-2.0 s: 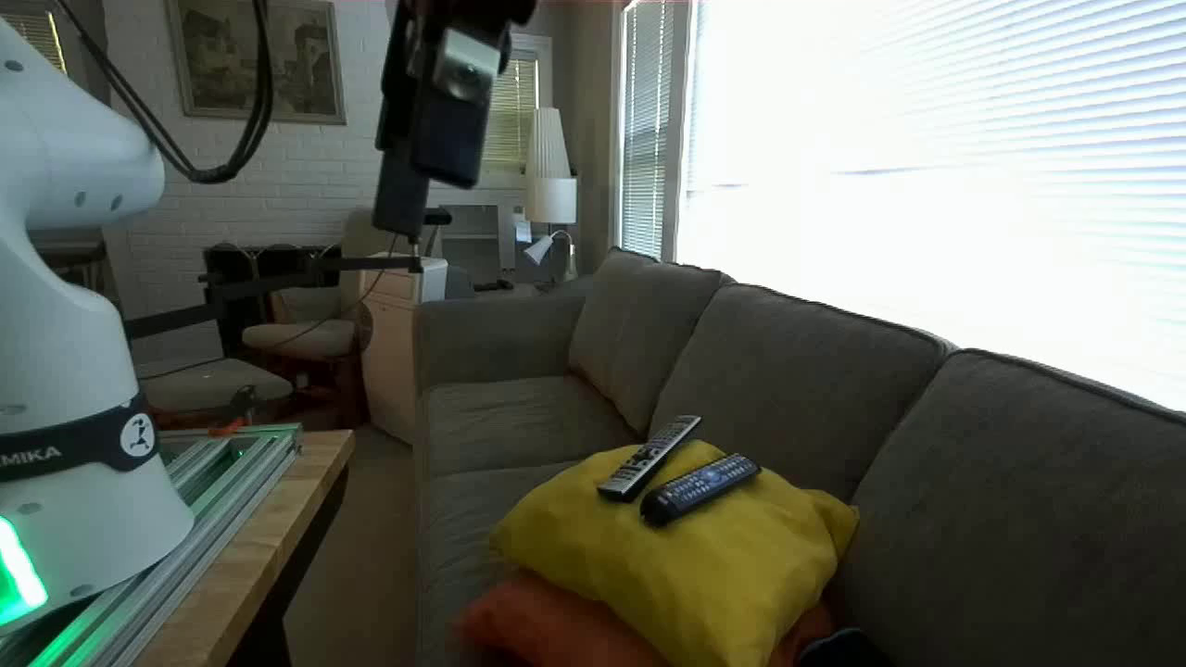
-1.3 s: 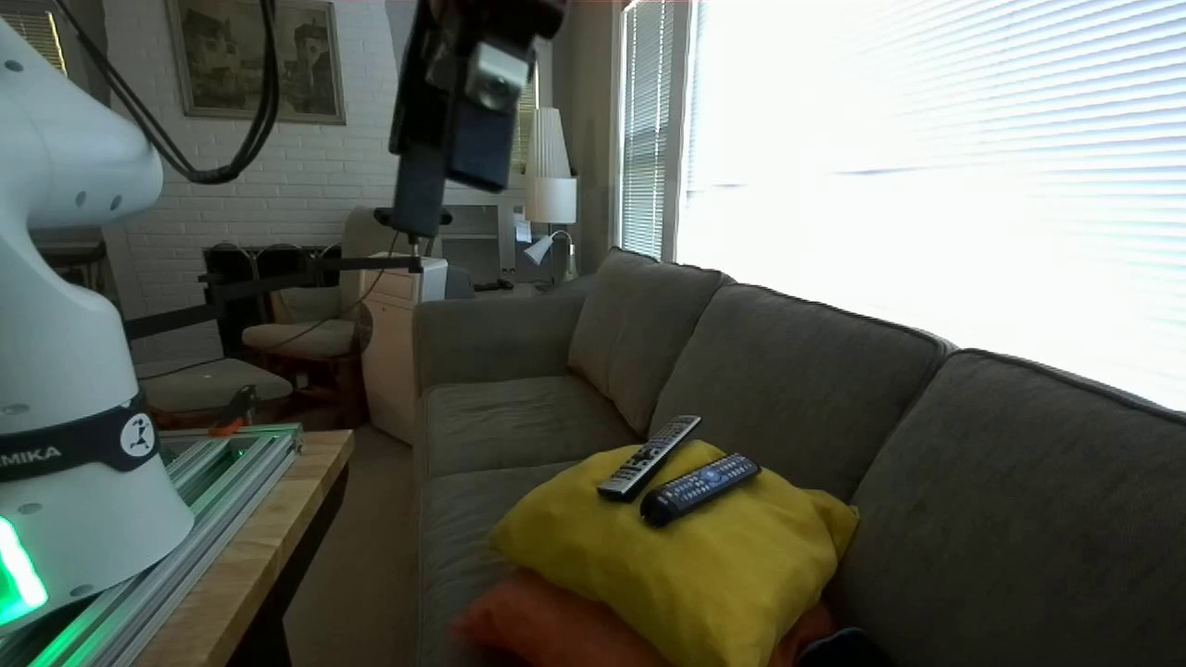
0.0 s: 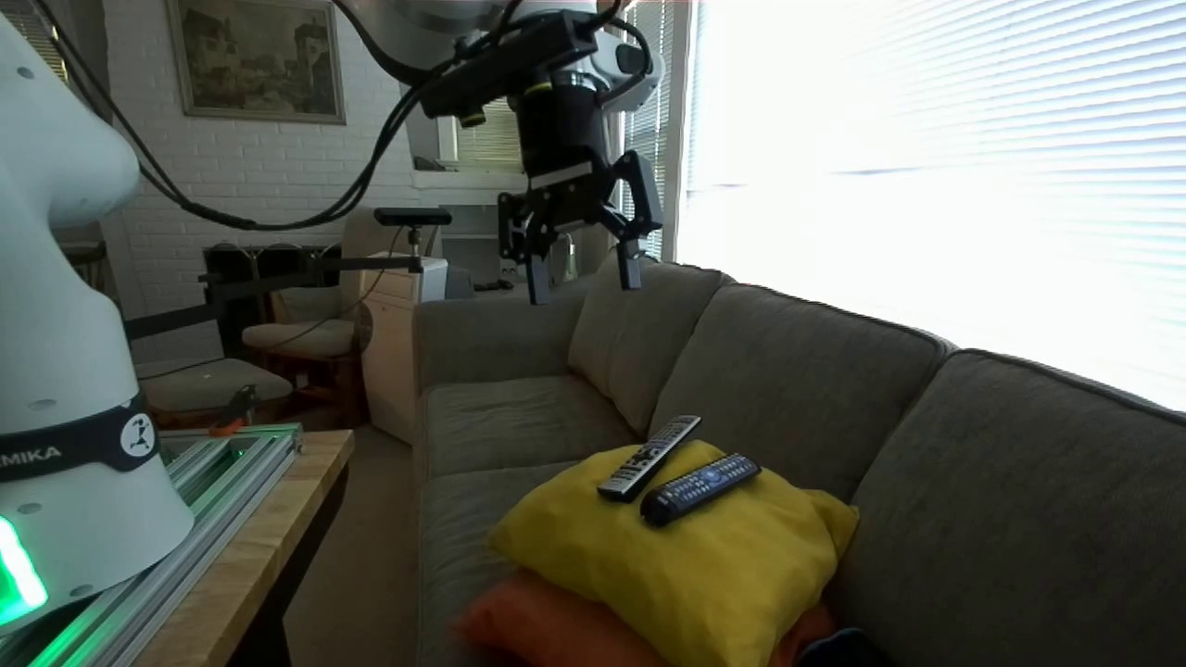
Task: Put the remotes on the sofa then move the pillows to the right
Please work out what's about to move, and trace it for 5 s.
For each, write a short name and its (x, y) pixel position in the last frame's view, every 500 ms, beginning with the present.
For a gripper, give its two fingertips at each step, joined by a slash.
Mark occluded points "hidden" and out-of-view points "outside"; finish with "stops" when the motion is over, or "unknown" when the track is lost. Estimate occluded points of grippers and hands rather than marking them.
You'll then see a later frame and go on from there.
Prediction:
silver remote: (650, 458) (650, 458) (650, 458) (650, 458) (650, 458) (650, 458) (650, 458) (650, 458) (658, 466) (663, 435) (681, 385)
gripper: (631, 288)/(548, 303) (620, 301)/(544, 309) (603, 364)/(558, 347) (615, 395)/(575, 375) (644, 401)/(603, 381) (640, 425)/(600, 404) (665, 447)/(621, 429) (669, 465)/(626, 446) (669, 479)/(643, 466) (676, 455)/(650, 444) (675, 389)/(651, 380)

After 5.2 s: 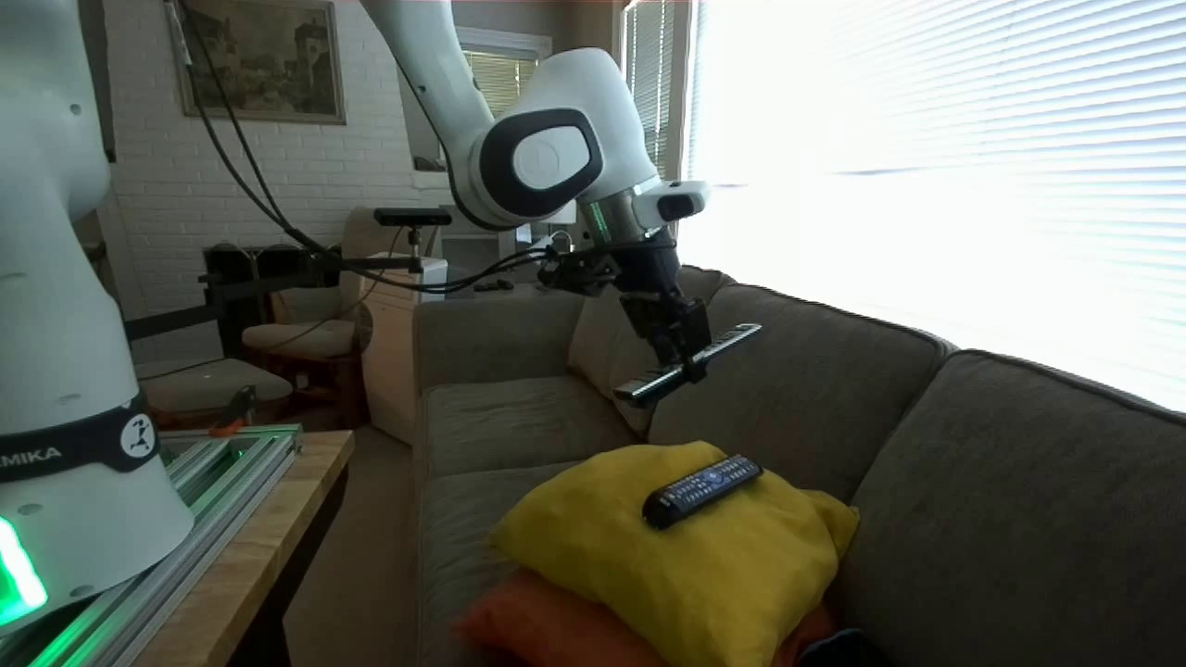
silver remote: (689, 363) (703, 464) (717, 565) (726, 632) hidden hidden hidden hidden hidden hidden hidden
gripper: (696, 377)/(671, 368) (736, 457)/(716, 433) (691, 597)/(689, 552) outside/(720, 628) outside outside outside outside (775, 561)/(753, 498) (698, 446)/(670, 409) (706, 451)/(664, 425)

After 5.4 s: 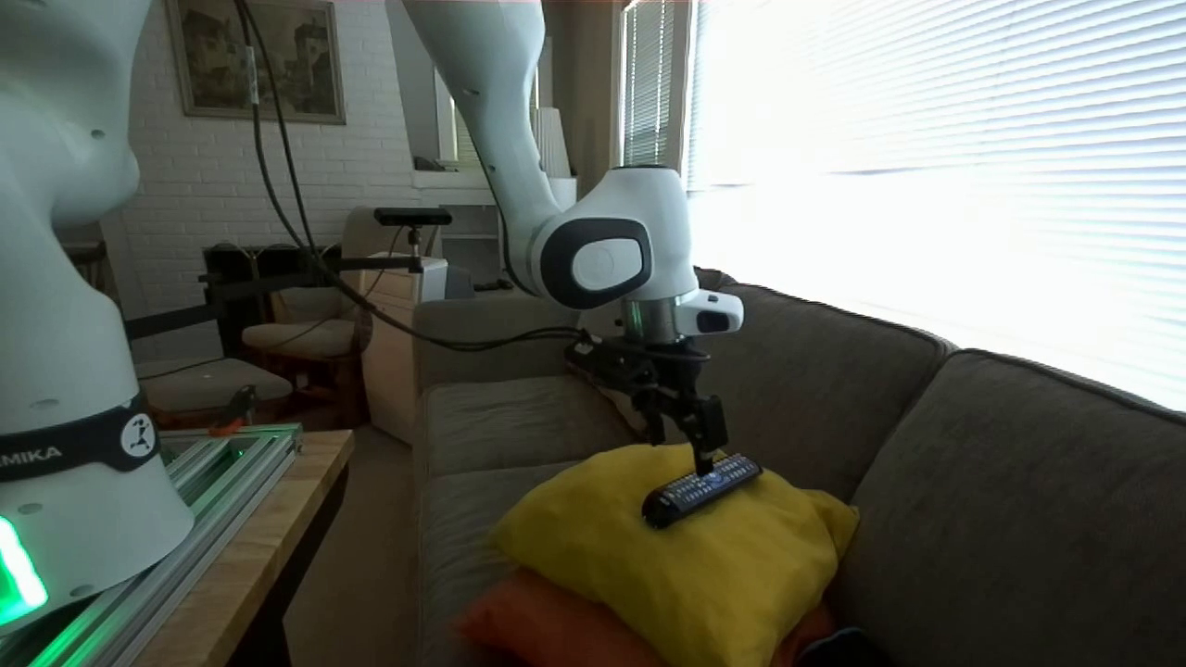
black remote: (702, 489) (702, 492) (707, 493) (732, 476) (775, 473) (754, 595) hidden hidden hidden hidden hidden
gripper: (703, 470)/(660, 443) (710, 506)/(666, 475) (702, 534)/(673, 510) (716, 503)/(695, 488) (749, 504)/(729, 486) (725, 644)/(722, 607) outside outside outside outside (753, 628)/(760, 562)

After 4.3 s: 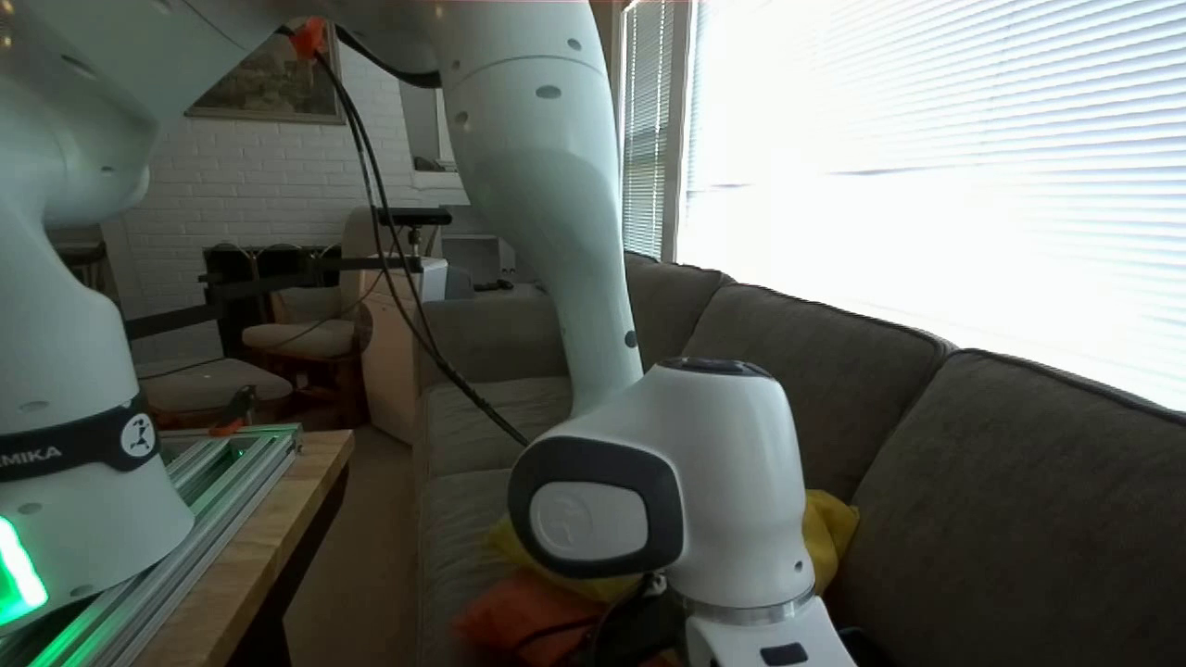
yellow pillow: (682, 545) (682, 545) (682, 545) (682, 545) (682, 545) (682, 546) (682, 547) (682, 548) (682, 539) (691, 522) (707, 546)
gripper: outside outside/(804, 665) (724, 535)/(717, 486) (703, 467)/(673, 432) (690, 487)/(651, 452) (684, 525)/(645, 482) (684, 540)/(661, 512) (678, 532)/(677, 530) (688, 507)/(687, 506) (719, 412)/(718, 412) (756, 415)/(755, 414)

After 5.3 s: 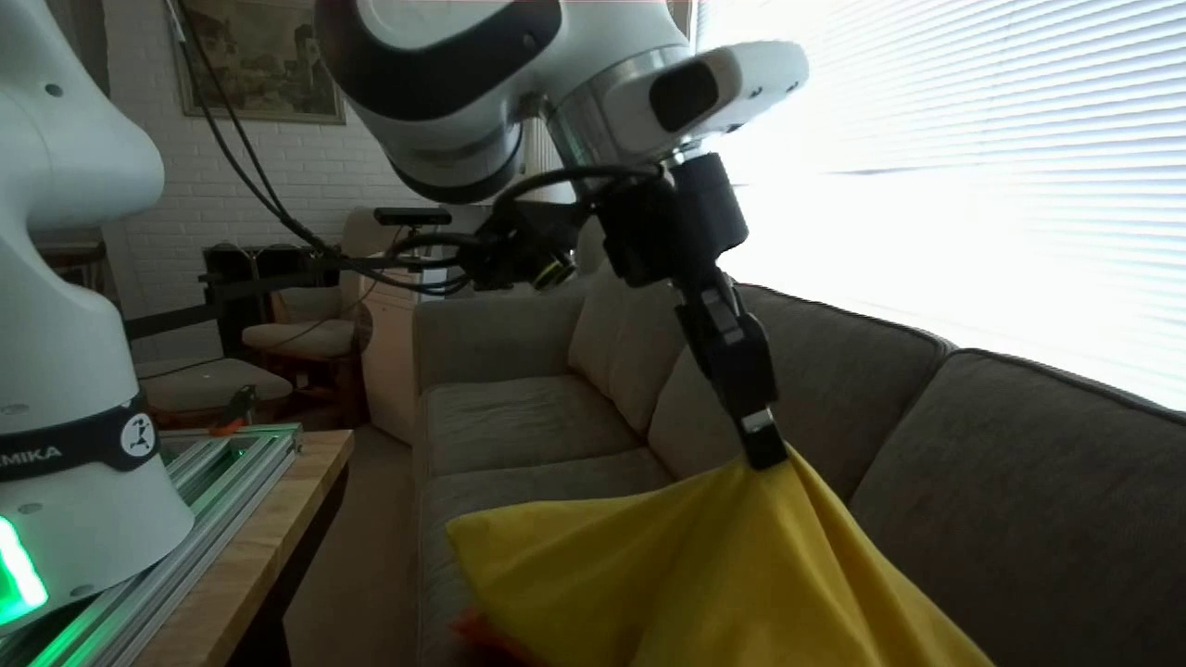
yellow pillow: (719, 597) (715, 616) (720, 632) (764, 623) hidden hidden hidden hidden hidden hidden hidden
gripper: (772, 459)/(771, 458) (776, 534)/(776, 533) (807, 572)/(808, 570) (964, 603)/(965, 600) (927, 584)/(967, 533) (804, 526)/(839, 461) (698, 506)/(707, 458) (646, 516)/(638, 471) (695, 564)/(668, 521) (694, 583)/(670, 538) (675, 594)/(653, 546)

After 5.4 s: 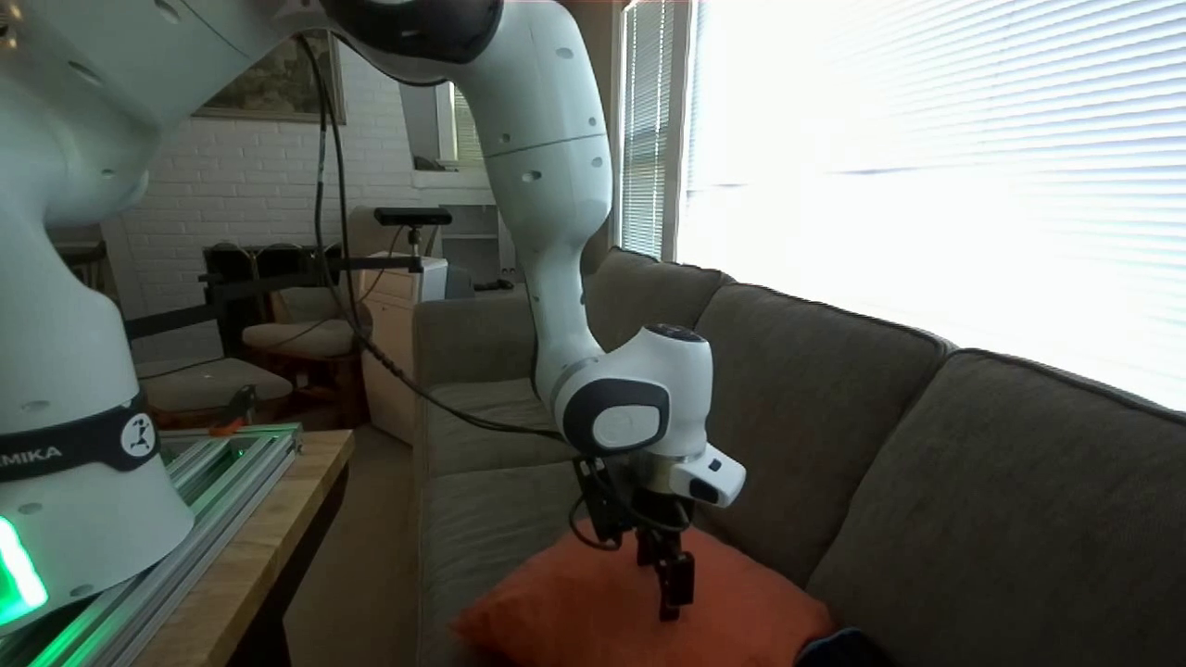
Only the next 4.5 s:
orange pillow: (641, 602) (641, 606) (645, 604) (653, 591) (663, 571) (672, 552) (736, 551) (778, 580) (749, 615) (593, 663)
gripper: (667, 614)/(645, 565) (666, 616)/(655, 591) (670, 607)/(670, 605) (684, 577)/(683, 575) (692, 502)/(691, 500) (691, 446)/(690, 444) (730, 399)/(729, 398) (795, 420)/(794, 418) (827, 482)/(827, 479) (829, 484)/(832, 455)

